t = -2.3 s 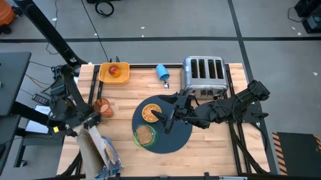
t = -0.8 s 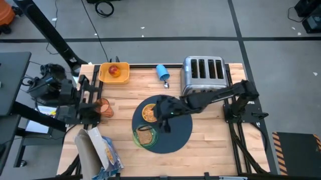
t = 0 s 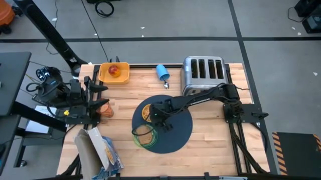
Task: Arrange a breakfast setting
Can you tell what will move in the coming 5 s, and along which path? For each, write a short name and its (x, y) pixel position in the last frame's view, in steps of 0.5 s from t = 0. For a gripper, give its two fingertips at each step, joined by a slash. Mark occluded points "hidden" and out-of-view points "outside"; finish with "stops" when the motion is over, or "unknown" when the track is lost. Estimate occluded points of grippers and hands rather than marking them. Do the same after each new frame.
yellow cereal bowl: (151, 113) (152, 113) (156, 112) (161, 113) (163, 117) stops
robot's left gripper: (110, 89)/(110, 100) (110, 89)/(110, 100) (110, 89)/(110, 101) (110, 89)/(110, 101) (110, 89)/(110, 101) (110, 89)/(110, 101) (110, 89)/(110, 101) (110, 89)/(110, 100) (114, 88)/(116, 98) (114, 83)/(117, 93) (114, 83)/(117, 93)
robot's right gripper: (158, 125)/(155, 119) (159, 124)/(157, 120) (158, 122)/(158, 121) (168, 125)/(168, 124) (168, 129)/(167, 129) (168, 130)/(167, 127) (168, 129)/(166, 122) (164, 91)/(166, 84) (166, 77)/(166, 71) (164, 76)/(164, 71) (164, 75)/(164, 70)

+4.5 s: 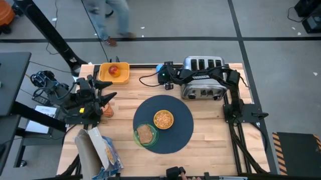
blue plastic cup: (162, 73) (162, 73) (160, 74) (160, 77) (160, 78) (162, 80) (167, 82) (169, 84) (171, 87) (177, 94) (191, 110)
spoon with lavender handle: (164, 80) (164, 80) (162, 80) hidden hidden (169, 84) (172, 86) (174, 88) (176, 90) (183, 97) (199, 112)
robot's right gripper: (164, 76)/(164, 71) (164, 75)/(164, 70) (164, 73)/(164, 71) (165, 74)/(165, 74) (165, 75)/(165, 75) (167, 76)/(167, 76) (171, 77)/(171, 77) (175, 78)/(175, 78) (176, 82)/(177, 81) (180, 88)/(180, 88) (189, 101)/(189, 101)

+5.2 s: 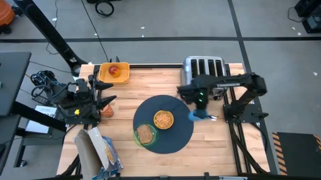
blue plastic cup: (197, 116) (216, 123) (216, 127) stops
spoon with lavender handle: (205, 118) (222, 125) (220, 130) stops
robot's left gripper: (115, 85)/(117, 96) (116, 88)/(118, 99) (116, 87)/(118, 99) (116, 87)/(118, 99) (116, 87)/(118, 99) (116, 87)/(118, 99) (116, 87)/(118, 99) (116, 88)/(118, 100) (121, 97)/(122, 109) (124, 102)/(125, 111) (125, 103)/(127, 113)
robot's right gripper: (201, 109)/(202, 109) (220, 117)/(220, 117) (219, 122)/(219, 121) (217, 123)/(217, 120) (215, 123)/(215, 118) (214, 125)/(214, 118) (216, 126)/(215, 118) (227, 139)/(224, 131) (225, 144)/(224, 135) (227, 136)/(226, 129) (226, 131)/(225, 125)

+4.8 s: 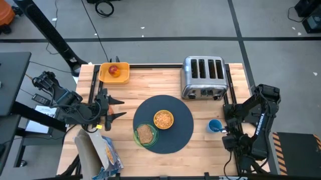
blue plastic cup: (214, 127) (214, 127) (213, 127) (210, 127) (207, 129) (206, 132) (204, 133) stops
spoon with lavender handle: (219, 130) (219, 130) (218, 129) (217, 128) (215, 128) (214, 130) (212, 130) (212, 130) (211, 129) (207, 122) (190, 116)
robot's right gripper: (227, 132)/(225, 126) (225, 130)/(224, 126) (225, 130)/(225, 128) (223, 128)/(222, 127) (220, 125)/(220, 125) (217, 126)/(217, 126) (215, 126)/(215, 126) (216, 124)/(216, 124) (220, 120)/(220, 119) (220, 110)/(220, 110) (198, 104)/(198, 103)

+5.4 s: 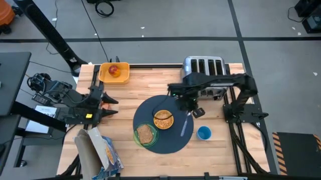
robot's left gripper: (119, 103)/(118, 112) (118, 104)/(116, 113) (115, 102)/(114, 111) stops
robot's right gripper: (190, 112)/(190, 112) (187, 115)/(186, 115) (182, 115)/(182, 115) (184, 117)/(184, 117) (183, 116)/(183, 115) (182, 114)/(181, 112) (184, 115)/(182, 113) (180, 120)/(183, 117) (180, 122)/(184, 121) stops

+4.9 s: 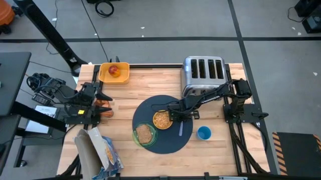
translucent orange cup: (104, 108) (104, 108) (104, 108) (104, 108) (104, 108) (104, 108) (104, 108) (104, 108) (104, 108) (106, 106) (113, 102)
robot's left gripper: (114, 101)/(112, 109) (114, 101)/(112, 109) (114, 101)/(112, 109) (114, 101)/(112, 109) (111, 102)/(111, 109) (106, 102)/(108, 109) (106, 105)/(109, 112) (105, 107)/(108, 114) (102, 110)/(106, 115) (107, 111)/(107, 112) (111, 110)/(111, 110)
robot's right gripper: (181, 121)/(183, 121) (180, 123)/(182, 123) (179, 124)/(181, 124) (179, 123)/(182, 123) (178, 111)/(182, 109) (174, 96)/(177, 94) (169, 95)/(171, 92) (169, 93)/(171, 90) (168, 90)/(170, 87) (167, 92)/(169, 88) (167, 95)/(168, 91)

